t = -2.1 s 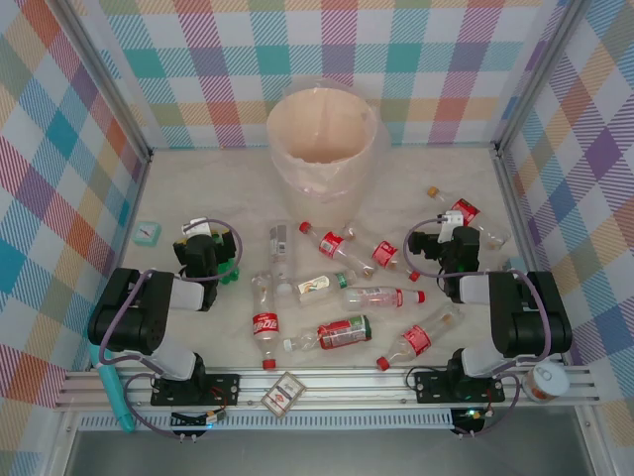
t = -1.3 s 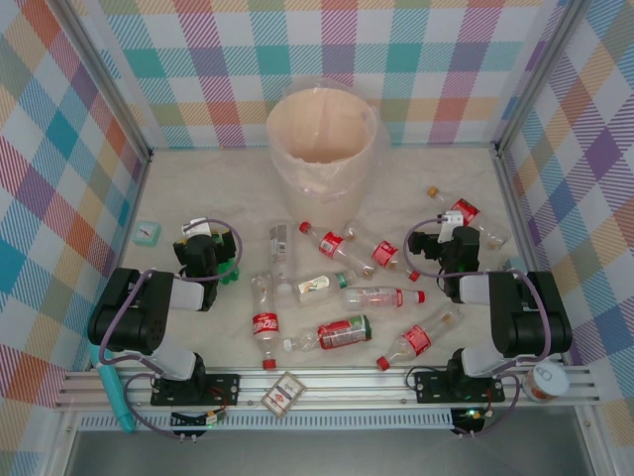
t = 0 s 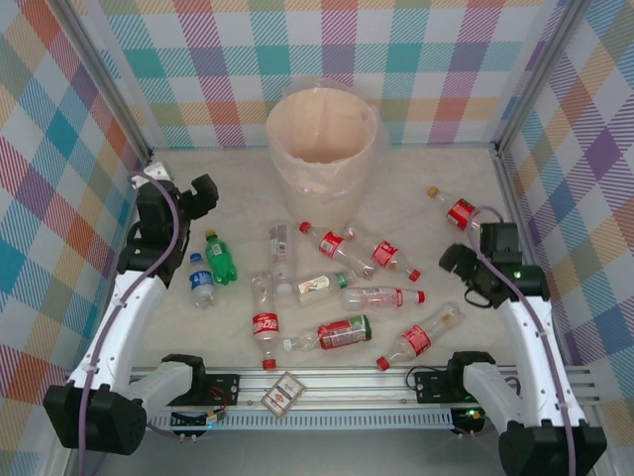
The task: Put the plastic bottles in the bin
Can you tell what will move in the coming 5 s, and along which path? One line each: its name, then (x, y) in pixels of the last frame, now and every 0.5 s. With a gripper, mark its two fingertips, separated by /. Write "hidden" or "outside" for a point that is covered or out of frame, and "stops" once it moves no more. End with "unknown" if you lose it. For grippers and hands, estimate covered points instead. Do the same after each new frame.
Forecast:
red-capped cola bottle: (423, 335) (423, 335) (423, 335) (424, 314) (426, 291) (409, 135) (325, 102) (320, 135) (317, 160) (319, 167) (319, 168)
robot's left gripper: (170, 197)/(204, 181) (216, 159)/(240, 146) (262, 163)/(283, 150) (269, 159)/(289, 145) (267, 159)/(287, 145) (267, 159)/(285, 145) (269, 159)/(285, 146) (272, 157)/(286, 143) (272, 155)/(286, 142) (266, 154)/(281, 140) (267, 156)/(281, 142)
robot's right gripper: (450, 260)/(479, 279) (428, 309)/(450, 333) (420, 308)/(443, 336) (428, 305)/(442, 321) (437, 265)/(446, 272) (424, 109)/(433, 114) (328, 75)/(338, 76) (311, 126)/(325, 125) (317, 117)/(346, 113) (435, 136)/(469, 139) (445, 206)/(480, 203)

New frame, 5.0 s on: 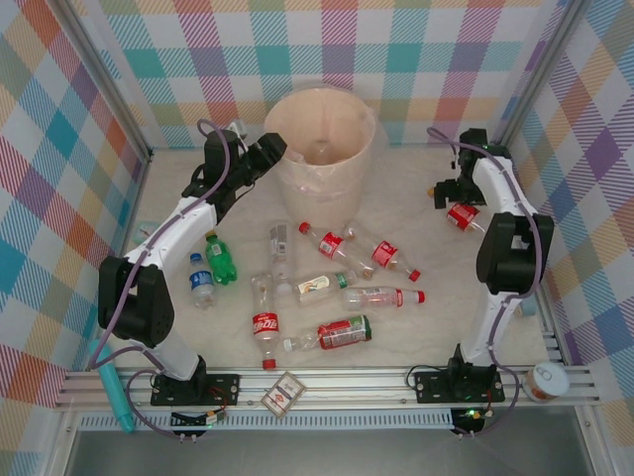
yellow-capped cola bottle: (470, 218) (459, 219) (439, 211) (410, 176) (352, 114) (318, 104) (320, 107) (316, 127) (312, 147) (311, 159) (311, 159)
robot's left gripper: (267, 156)/(281, 142) (268, 157)/(282, 144) (267, 158)/(282, 144) (266, 160)/(281, 147) (268, 161)/(283, 149) (266, 164)/(285, 151) (268, 164)/(286, 151) (269, 161)/(287, 147) (258, 163)/(281, 150) (190, 180)/(226, 165) (176, 281)/(200, 259)
robot's right gripper: (445, 206)/(480, 204) (440, 214)/(468, 211) (431, 207)/(449, 210) (425, 167)/(440, 173) (343, 94)/(358, 94) (306, 101)/(322, 100) (308, 101)/(328, 102) (306, 111)/(325, 115) (289, 132)/(320, 135) (330, 107)/(367, 106) (379, 189)/(409, 195)

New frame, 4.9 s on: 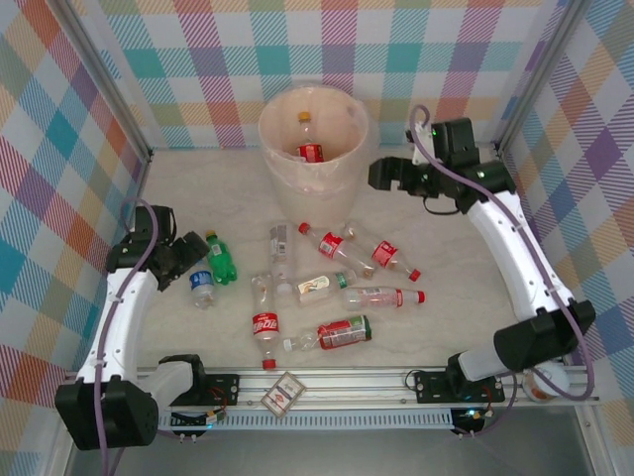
blue-label water bottle: (201, 282) (201, 282) (187, 257) (172, 232) (209, 102) (271, 94) (308, 118) (327, 157) hidden hidden hidden
robot's left gripper: (171, 273)/(198, 251) (187, 296)/(207, 274) (192, 298)/(208, 281) (166, 242)/(181, 228) (202, 114)/(217, 104) (268, 106)/(282, 102) (302, 134)/(316, 133) (295, 140)/(323, 137) (248, 103)/(286, 97) (185, 241)/(215, 222) (208, 272)/(226, 256)
robot's right gripper: (370, 177)/(401, 181) (388, 204)/(416, 213) (391, 204)/(417, 216) (385, 178)/(406, 195) (364, 137)/(376, 150) (351, 138)/(361, 146) (353, 138)/(363, 146) (354, 137)/(364, 145) (353, 136)/(368, 145) (361, 126)/(389, 134) (375, 164)/(403, 171)

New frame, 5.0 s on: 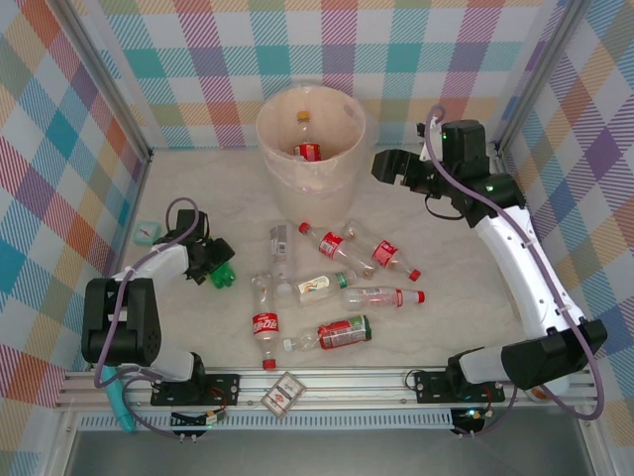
green soda bottle: (218, 262) (201, 202) (243, 111) (303, 117) (320, 152) hidden hidden hidden hidden hidden hidden
red-capped cola bottle: (380, 251) (380, 251) (380, 251) (380, 251) (380, 251) (380, 251) (380, 251) (382, 247) (396, 229) (373, 87) (337, 108)
robot's left gripper: (208, 272)/(226, 256) (195, 212)/(210, 201) (242, 102)/(259, 95) (293, 126)/(309, 124) (285, 137)/(316, 136) (257, 102)/(296, 101) (235, 160)/(268, 150) (247, 160)/(276, 148) stops
robot's right gripper: (375, 165)/(403, 172) (369, 179)/(392, 189) (357, 160)/(372, 168) (350, 141)/(363, 148) (349, 141)/(361, 148) (367, 149)/(394, 154) (375, 234)/(406, 232) (370, 252)/(397, 251) (384, 232)/(404, 232) (353, 93)/(370, 95) (298, 120)/(314, 121)

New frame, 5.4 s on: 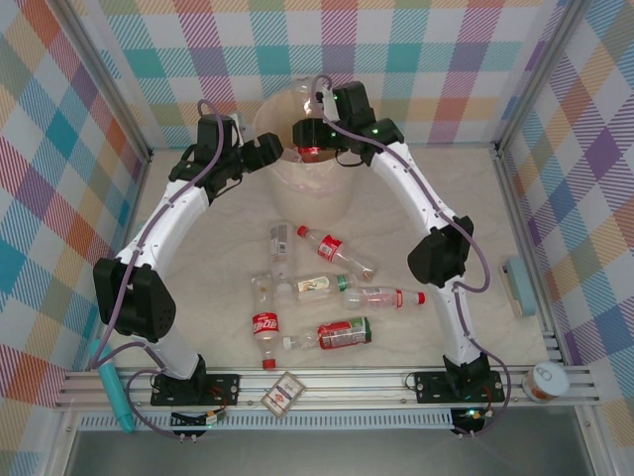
red-capped cola bottle: (308, 124) (295, 146) (296, 146) (295, 146) (296, 146) (290, 145) (283, 144) (290, 145) stops
red-capped cola bottle: (338, 253) (338, 253) (338, 253) (338, 253) (338, 253) (351, 250) (369, 247) (392, 235) (400, 231) (386, 143) (314, 102)
robot's right gripper: (295, 136)/(316, 135) (293, 126)/(324, 124) (357, 166)/(395, 159) (384, 292)/(421, 286) (343, 260)/(374, 252) (334, 260)/(357, 254) (366, 258)/(385, 255) (378, 247)/(409, 246) (389, 248)/(409, 249) (381, 151)/(400, 152) (301, 123)/(320, 119)

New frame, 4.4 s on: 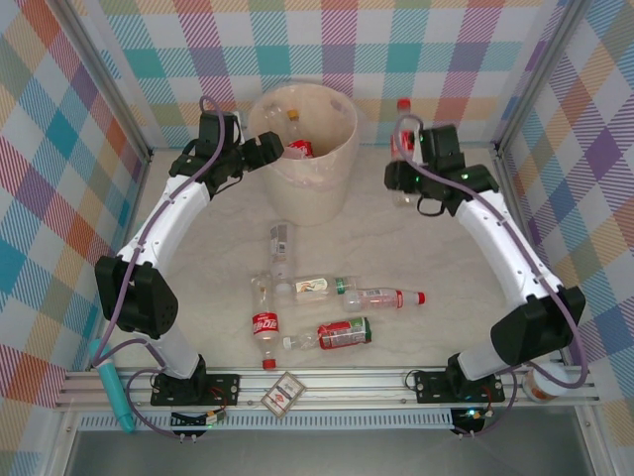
red-capped cola bottle: (404, 156) (315, 93) (310, 136) (319, 157) stops
clear red-capped bottle with pale label: (382, 299) (382, 299) (382, 299) (382, 299) (382, 299) (382, 299) (385, 304) (388, 309) (388, 312) (389, 314) (392, 280)
robot's right gripper: (390, 176)/(409, 178) (310, 118)/(328, 115) (292, 135)/(320, 128) (317, 125)/(353, 117) (391, 262)/(425, 274) (390, 290)/(415, 317) (390, 290)/(410, 315) (402, 291)/(415, 306) (399, 270)/(423, 294) (388, 299)/(410, 316) (393, 287)/(406, 297)

